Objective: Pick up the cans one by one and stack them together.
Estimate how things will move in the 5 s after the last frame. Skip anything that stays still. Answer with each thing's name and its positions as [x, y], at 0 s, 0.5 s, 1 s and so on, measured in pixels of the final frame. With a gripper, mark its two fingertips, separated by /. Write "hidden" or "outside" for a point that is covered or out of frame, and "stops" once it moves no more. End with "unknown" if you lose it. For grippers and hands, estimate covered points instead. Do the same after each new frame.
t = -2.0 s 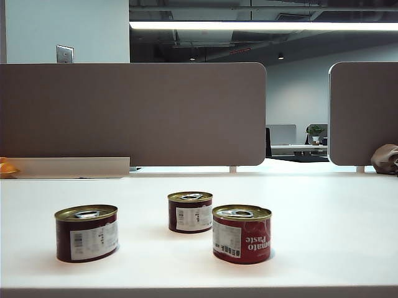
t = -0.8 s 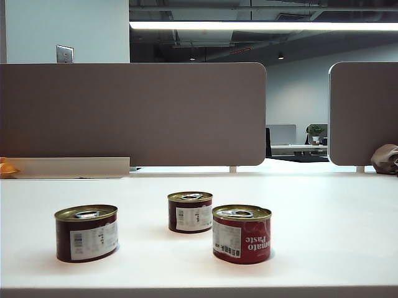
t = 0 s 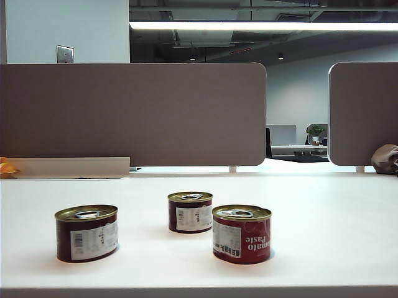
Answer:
robot's left gripper: outside outside outside outside [64, 101]/[70, 98] [55, 144]/[63, 144] [17, 150]/[19, 151] [13, 146]/[15, 146] stops
robot's right gripper: outside outside outside outside [255, 96]/[266, 103] [246, 158]/[269, 161] [222, 206]/[255, 200] [218, 221]/[253, 213] [220, 198]/[256, 193] [208, 184]/[245, 186] [207, 214]/[245, 208]

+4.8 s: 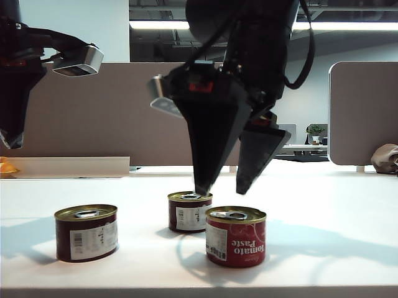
red tomato paste can: [236, 237] [236, 237] [237, 235] [233, 220] [206, 176] [195, 177] [197, 179] [206, 181] [214, 183] stops
dark red can with white label: [190, 212] [190, 212] [190, 212] [190, 212] [190, 212] [191, 212] [197, 212] [205, 214] [214, 215] stops
robot's left gripper: [14, 146]/[16, 146] [10, 145]/[12, 146] [6, 143]/[8, 143] [4, 127]/[6, 127] [4, 119]/[6, 119] outside outside outside outside [9, 129]/[19, 129] [54, 175]/[88, 165]
robot's right gripper: [201, 195]/[239, 193] [213, 227]/[250, 218] [225, 241]/[249, 234] [235, 235]/[256, 229] [193, 176]/[216, 175] [177, 175]/[200, 172] [186, 183]/[208, 178] [196, 187]/[220, 182] [202, 195]/[239, 185] [210, 108]/[237, 111] outside

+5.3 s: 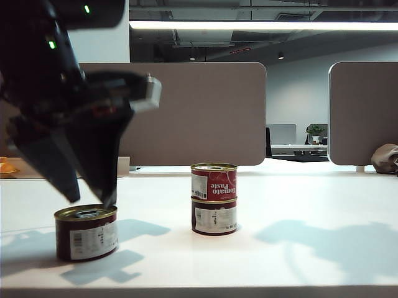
dark red can with white label: [86, 233] [86, 233] [91, 209] [118, 148] [176, 114] [198, 137] [209, 149] [206, 149] stops
robot's left gripper: [74, 200]/[109, 205] [71, 228]/[105, 239] [74, 224]/[101, 232] [119, 120]/[148, 115] [166, 115]/[195, 108] [186, 139]/[216, 133] [196, 149]/[227, 144] [192, 150]/[222, 146] [186, 151]/[225, 146] [193, 129]/[231, 122] [205, 52]/[208, 51]

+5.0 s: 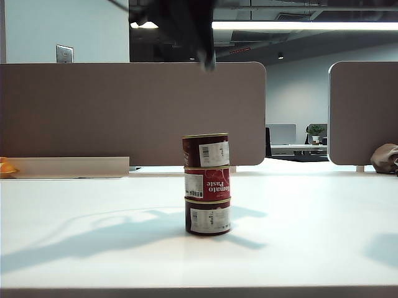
robot's left gripper: [205, 57]/[207, 56] outside outside outside outside outside outside outside outside outside outside

